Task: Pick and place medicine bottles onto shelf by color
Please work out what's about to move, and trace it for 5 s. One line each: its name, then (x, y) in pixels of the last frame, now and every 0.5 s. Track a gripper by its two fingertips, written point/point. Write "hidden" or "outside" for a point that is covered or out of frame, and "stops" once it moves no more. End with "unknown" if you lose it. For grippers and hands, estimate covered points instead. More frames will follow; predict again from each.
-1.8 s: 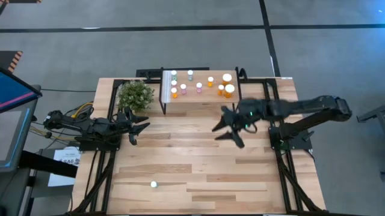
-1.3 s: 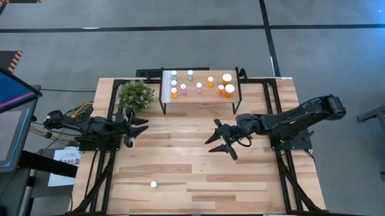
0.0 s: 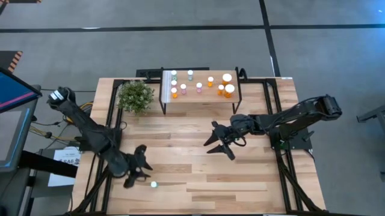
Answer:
small green medicine bottle: (154, 185) (154, 185) (154, 185) (163, 176) (172, 166) (182, 150) (194, 123) (206, 97) (207, 95) stops
robot's left gripper: (153, 170)/(151, 176) (150, 183)/(150, 190) (153, 178)/(152, 188) (155, 180)/(154, 186) (162, 182)/(161, 185) (187, 139)/(187, 143) (191, 102)/(192, 105) (204, 93)/(204, 97) (208, 94)/(209, 97) stops
robot's right gripper: (207, 153)/(204, 146) (224, 149)/(219, 141) (226, 152)/(221, 144) (226, 152)/(221, 144) (226, 152)/(221, 144) (230, 151)/(224, 143) (237, 146)/(232, 137) stops

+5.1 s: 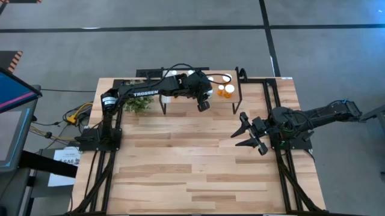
robot's left gripper: (207, 94)/(208, 96) (207, 94)/(208, 97) (208, 88)/(210, 94) (201, 85)/(203, 91) (183, 114)/(183, 114) (156, 126)/(156, 126) (144, 129)/(144, 129) (147, 129)/(147, 129) (149, 136)/(149, 136) (146, 145)/(146, 145) (145, 150)/(145, 150)
robot's right gripper: (236, 145)/(232, 137) (236, 145)/(232, 137) (236, 145)/(232, 137) (236, 146)/(232, 138) (235, 144)/(231, 137) (235, 139)/(231, 131) (253, 131)/(249, 122) (248, 138)/(244, 130) (245, 140)/(242, 132) stops

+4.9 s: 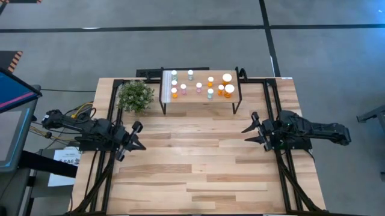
robot's right gripper: (245, 140)/(242, 132) (245, 140)/(242, 132) (243, 135)/(241, 127) stops

